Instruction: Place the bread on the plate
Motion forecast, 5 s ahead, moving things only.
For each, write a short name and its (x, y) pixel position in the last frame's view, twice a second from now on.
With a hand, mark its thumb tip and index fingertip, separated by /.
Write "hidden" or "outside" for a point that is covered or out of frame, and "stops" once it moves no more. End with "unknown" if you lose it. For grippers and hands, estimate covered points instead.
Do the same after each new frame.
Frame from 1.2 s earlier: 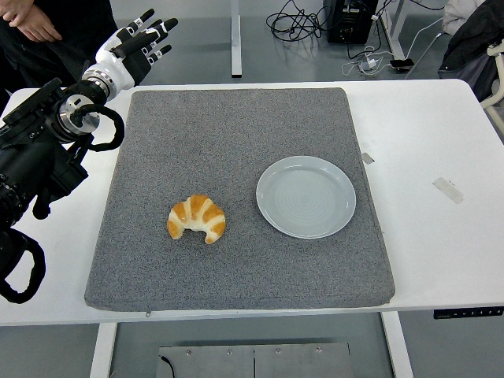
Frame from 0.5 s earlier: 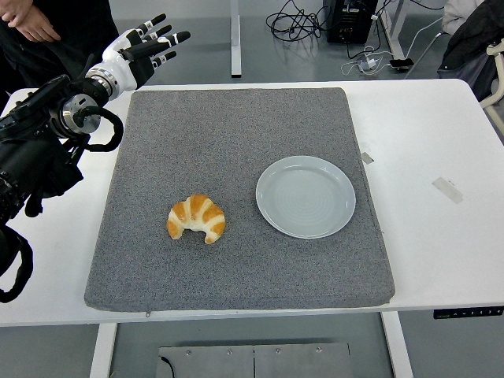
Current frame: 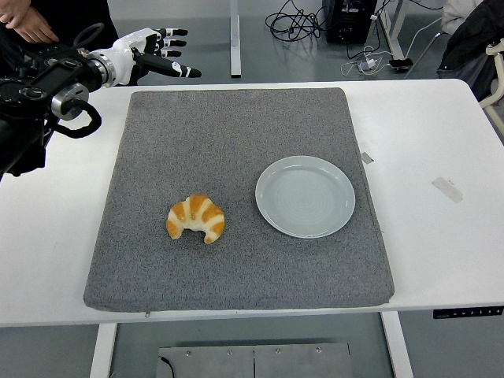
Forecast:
croissant: (196, 217) (196, 217) (196, 217) (196, 217) (196, 217) (196, 218) (196, 218) (198, 215) (198, 179) (215, 147) (262, 155)
robot hand: (200, 75)/(187, 32) (197, 108)/(203, 50) (192, 178)/(221, 121) (182, 210)/(225, 159) (190, 228)/(236, 181) (189, 240)/(236, 195) (191, 233)/(234, 192) (195, 231)/(227, 205) (196, 193)/(224, 173) (213, 161)/(240, 140) (260, 168)/(287, 148)

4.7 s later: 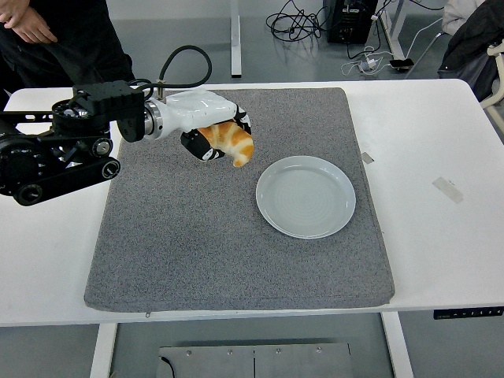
croissant: (225, 141) (281, 162) (289, 174) (282, 175) (285, 183) (286, 194) stops
robot hand: (224, 154)/(250, 134) (279, 175)/(306, 156) (287, 186)/(314, 169) (281, 186)/(307, 169) (283, 194)/(310, 177) (284, 204)/(310, 187) (284, 210)/(320, 174) (314, 199)/(358, 146) (321, 114)/(345, 42) (262, 56)/(253, 12) (206, 23)/(177, 4)

